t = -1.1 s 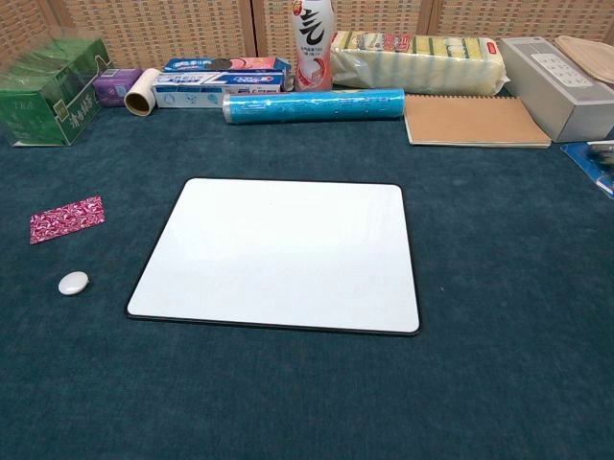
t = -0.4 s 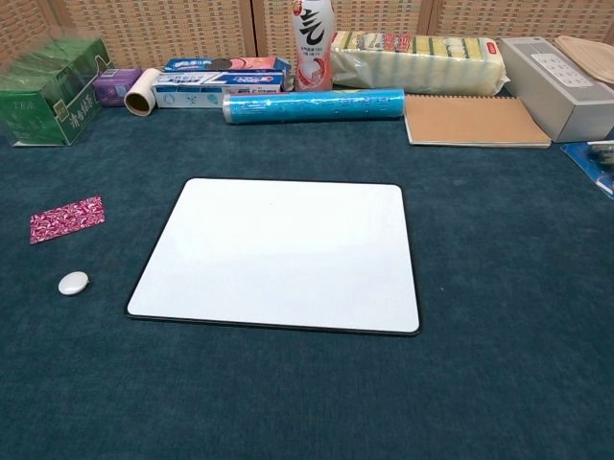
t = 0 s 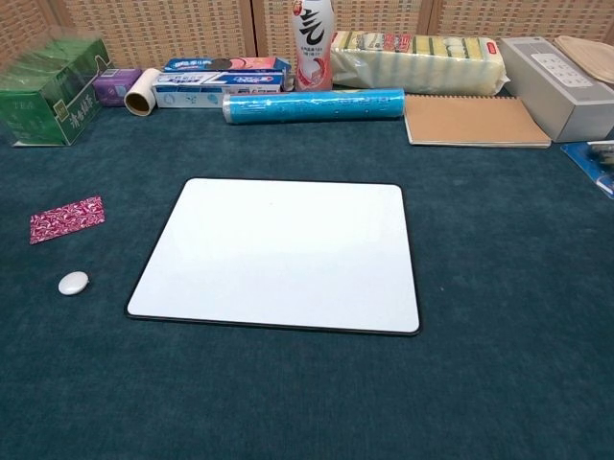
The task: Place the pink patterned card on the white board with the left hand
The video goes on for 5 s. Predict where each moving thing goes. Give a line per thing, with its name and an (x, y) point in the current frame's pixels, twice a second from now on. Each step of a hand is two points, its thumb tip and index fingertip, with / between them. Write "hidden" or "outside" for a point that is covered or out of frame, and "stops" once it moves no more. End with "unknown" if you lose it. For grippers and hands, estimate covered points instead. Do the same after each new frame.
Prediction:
pink patterned card: (67, 219) (67, 219) (67, 219) (67, 219) (68, 220) (68, 221) (74, 196) (162, 177) (239, 215) (246, 236) (246, 236)
left robot hand: outside (47, 226)/(36, 178) (60, 233)/(51, 194) (67, 237)/(57, 200) (70, 236)/(58, 205) (73, 234)/(58, 211) (73, 211)/(64, 184) (157, 195)/(159, 159) (227, 231)/(239, 181) (204, 243)/(236, 146) (109, 253)/(149, 153)

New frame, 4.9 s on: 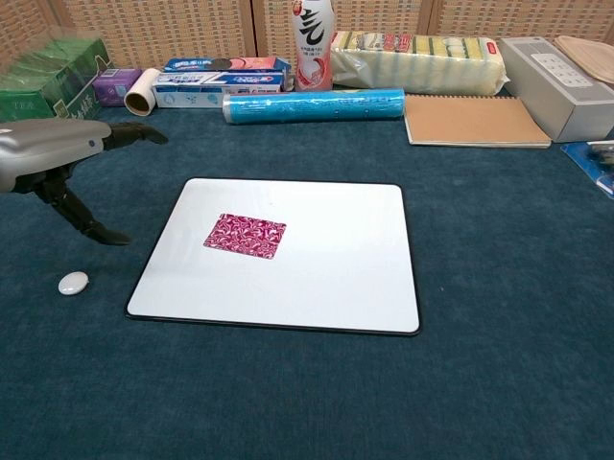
round white magnet: (73, 283) (73, 283) (73, 283) (73, 283) (73, 285) (77, 281) (128, 216) (223, 209) (226, 219) (234, 225) (234, 225)
left robot hand: (129, 241)/(166, 141) (33, 305)/(81, 203) (58, 291)/(83, 245) (63, 292)/(76, 258) (72, 299)/(77, 271) (77, 296)/(81, 267) (128, 230)/(129, 202) (224, 222)/(224, 197) (229, 232)/(225, 208) (230, 238)/(240, 199) (203, 225)/(232, 121)

